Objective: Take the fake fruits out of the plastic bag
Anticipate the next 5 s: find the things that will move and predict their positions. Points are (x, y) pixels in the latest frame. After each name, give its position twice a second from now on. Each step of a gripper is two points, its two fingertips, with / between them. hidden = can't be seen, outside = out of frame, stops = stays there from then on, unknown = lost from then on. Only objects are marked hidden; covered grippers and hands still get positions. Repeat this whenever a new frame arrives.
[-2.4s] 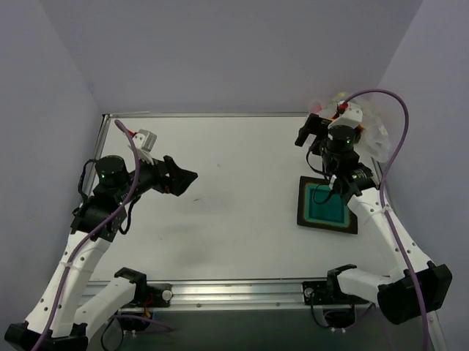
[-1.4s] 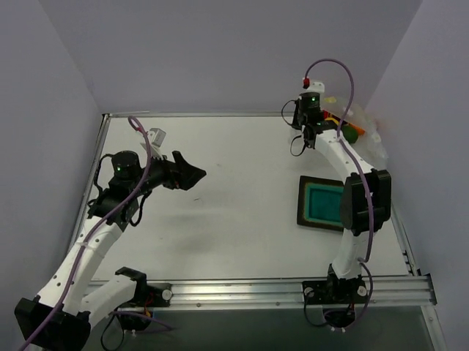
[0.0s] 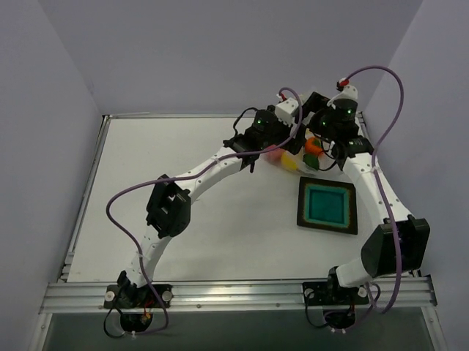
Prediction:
clear plastic bag: (302, 142) (297, 141) (299, 142) (300, 142) (301, 139) (299, 144) (303, 147) (311, 146) (312, 145) (314, 144) (316, 143)
yellow fake pear: (289, 162) (292, 160) (292, 162) (291, 163) (295, 161) (299, 159) stops
robot's left gripper: (288, 127)/(307, 139) (303, 131)/(303, 131) (268, 133)/(268, 133) (270, 141)/(270, 141) (275, 136)/(275, 136) (272, 161)/(272, 161) (276, 168)/(276, 168) (276, 165)/(276, 165) (271, 159)/(272, 159) (278, 158)/(284, 160) (280, 146)/(301, 153)
robot's right gripper: (295, 112)/(313, 119) (315, 132)/(337, 143) (314, 125)/(336, 135) (325, 139)/(342, 149) (339, 126)/(339, 126) (338, 141)/(338, 141) (338, 120)/(354, 132) (308, 147)/(308, 148) (302, 158)/(302, 158) (303, 163)/(303, 163) (307, 160)/(307, 160)

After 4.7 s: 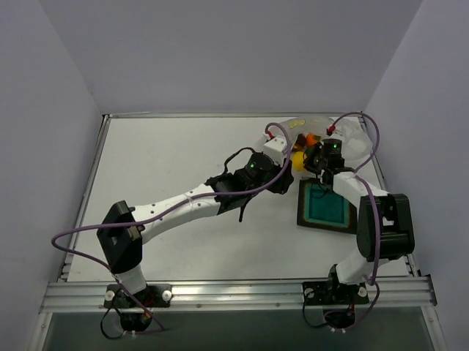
clear plastic bag: (315, 143) (315, 143) (309, 139) (297, 137) (293, 139) (288, 147) (287, 149) (288, 146) stops
red fake apple: hidden (281, 149) (281, 148) (280, 149) (280, 151) (274, 157) (272, 162) stops
yellow fake pear: (300, 161) (302, 159) (302, 159) (301, 159) (302, 158) (294, 165) stops
green fake lime: (311, 154) (313, 155) (317, 157) (317, 155) (316, 151) (310, 158) (309, 163) stops
orange fake persimmon: (311, 140) (313, 140) (313, 140) (313, 138) (307, 136) (302, 140) (298, 144) stops
dark maroon fake fruit: (299, 143) (299, 141) (296, 138) (296, 135) (292, 133) (285, 139) (283, 143) (284, 143) (284, 143) hidden (284, 142)
robot's left gripper: (287, 174)/(294, 177) (272, 127)/(296, 134) (266, 126)/(276, 128) (272, 122)/(272, 122) (269, 132)/(269, 132) (264, 143)/(266, 143) (250, 137)/(267, 136) (245, 133)/(256, 135) (275, 129)/(293, 134) (261, 140)/(276, 144) (263, 150)/(263, 150)
robot's right gripper: (305, 161)/(305, 161) (306, 158)/(306, 158) (304, 138)/(312, 142) (313, 116)/(333, 123) (311, 125)/(318, 129) (310, 140)/(314, 142) (305, 139)/(319, 147) (307, 132)/(323, 141) (304, 137)/(319, 144) (305, 137)/(321, 145) (316, 142)/(316, 142)

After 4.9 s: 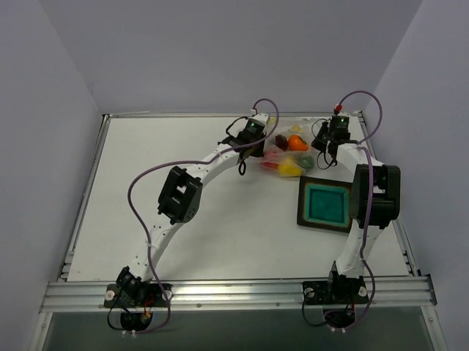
clear plastic bag: (289, 147) (295, 144) (296, 142) (290, 144) (282, 143) (281, 143) (291, 141) (288, 139) (289, 138) (295, 140) (298, 141)
red fake apple: (271, 161) (279, 159) (282, 157) (281, 157) (276, 158) (268, 156) (269, 154) (271, 148) (273, 145) (275, 148) (278, 148)
yellow fake pear: (290, 167) (298, 166) (302, 165) (297, 167) (291, 168) (281, 165) (286, 161) (289, 155) (291, 155) (292, 159) (294, 160)
green fake lime: (306, 162) (314, 159) (316, 157) (311, 159) (306, 162) (297, 162) (302, 157) (306, 151) (308, 150) (306, 152) (309, 155)
orange fake persimmon: (298, 144) (306, 142) (308, 140) (303, 141) (300, 143) (296, 143) (297, 139) (300, 135) (300, 133) (302, 136) (306, 138)
dark maroon fake fruit: (281, 143) (291, 141) (292, 139) (289, 140) hidden hidden (280, 138) (282, 136) (282, 134) (284, 135) (287, 137)
robot's left gripper: (263, 150)/(263, 150) (259, 130)/(259, 130) (280, 138)/(285, 139) (280, 134)/(284, 135) (272, 131)/(286, 134) (271, 130)/(272, 130) (270, 130)/(270, 130) (261, 132)/(261, 132) (264, 136)/(264, 136) (266, 141)/(266, 141) (268, 140)/(268, 140)
robot's right gripper: (314, 143)/(315, 143) (330, 136)/(330, 136) (321, 137)/(321, 137) (316, 140)/(316, 140) (310, 144)/(310, 144) (308, 145)/(308, 145) (322, 133)/(322, 133) (325, 126)/(325, 126) (319, 128)/(333, 136) (307, 130)/(326, 138) (311, 121)/(328, 127)

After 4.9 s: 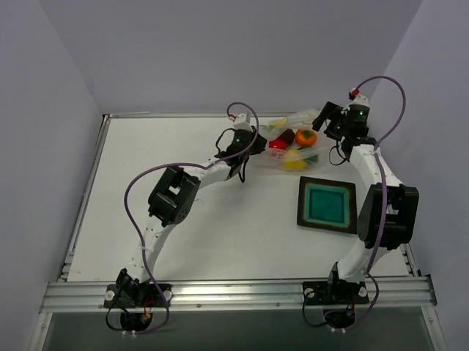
red fake apple: (278, 148) (278, 150) (278, 149) (278, 147) (277, 148) (278, 147) (285, 138) (299, 161) (314, 191) stops
robot's right gripper: (313, 122)/(332, 129) (305, 127)/(321, 134) (281, 142)/(285, 142) (271, 145)/(287, 147) (265, 145)/(285, 147) (271, 141)/(288, 143) (277, 129)/(294, 133) (304, 167)/(322, 174) (309, 185)/(325, 194) (312, 172)/(327, 180) (298, 148)/(304, 150)

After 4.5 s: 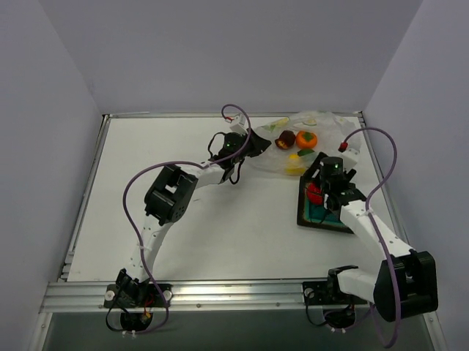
yellow fake pear: (296, 165) (295, 165) (295, 165) (292, 162) (289, 158) (288, 157) (288, 145) (293, 130) (327, 173) (339, 191) (335, 195)
robot's right gripper: (312, 172)/(327, 180) (298, 148)/(304, 150) (288, 156)/(303, 160) (283, 160)/(301, 165) (280, 154)/(300, 159) (284, 153)/(296, 155) (283, 152)/(295, 154) (286, 127)/(299, 130) (331, 158)/(344, 166) (340, 182)/(350, 190) (335, 179)/(349, 191)

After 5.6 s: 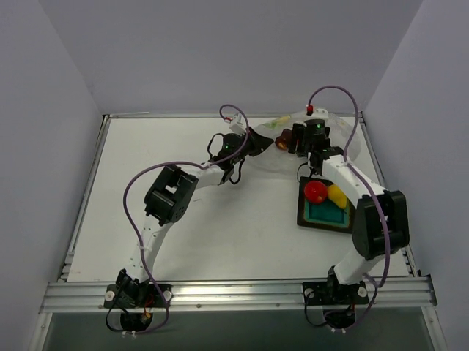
clear plastic bag: (305, 143) (306, 143) (304, 143) (305, 143) (306, 143) (306, 143) (306, 143) (305, 143) (304, 142) (300, 136) (298, 132)
robot's right gripper: (295, 144)/(310, 146) (293, 148)/(312, 146) (295, 151)/(311, 149) (291, 135)/(308, 135) (291, 165)/(308, 167) (302, 212)/(318, 219) (300, 208)/(321, 217) (299, 172)/(307, 175) (284, 141)/(296, 143) (276, 131)/(293, 134) (274, 132)/(288, 134)

